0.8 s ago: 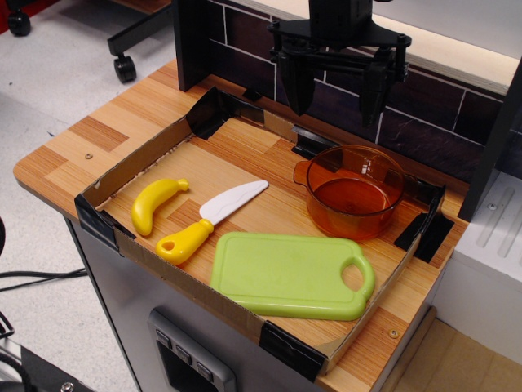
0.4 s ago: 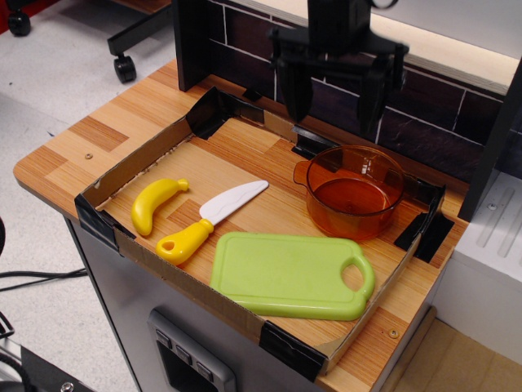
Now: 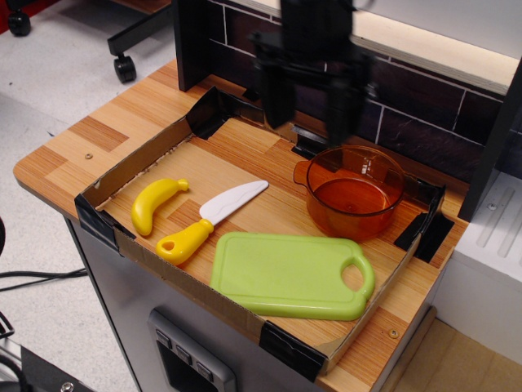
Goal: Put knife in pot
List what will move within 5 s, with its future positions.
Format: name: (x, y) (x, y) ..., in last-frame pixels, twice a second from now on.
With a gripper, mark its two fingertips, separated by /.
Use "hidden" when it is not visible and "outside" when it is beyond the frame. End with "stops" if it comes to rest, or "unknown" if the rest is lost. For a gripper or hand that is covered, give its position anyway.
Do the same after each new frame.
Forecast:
toy knife with yellow handle: (210, 222) (210, 222) (210, 222) (210, 222) (210, 222) (210, 221) (209, 207) (221, 169) (288, 137) (331, 128) (344, 153)
black robot gripper: (279, 127)/(338, 145) (203, 157)/(251, 185) (170, 189)/(210, 225) (163, 206)/(199, 247) (159, 226)/(193, 267) (162, 232)/(189, 264) (164, 222)/(189, 249) (179, 187)/(210, 212) (260, 169)/(302, 177) (321, 169)/(363, 164) (330, 180)/(384, 174)

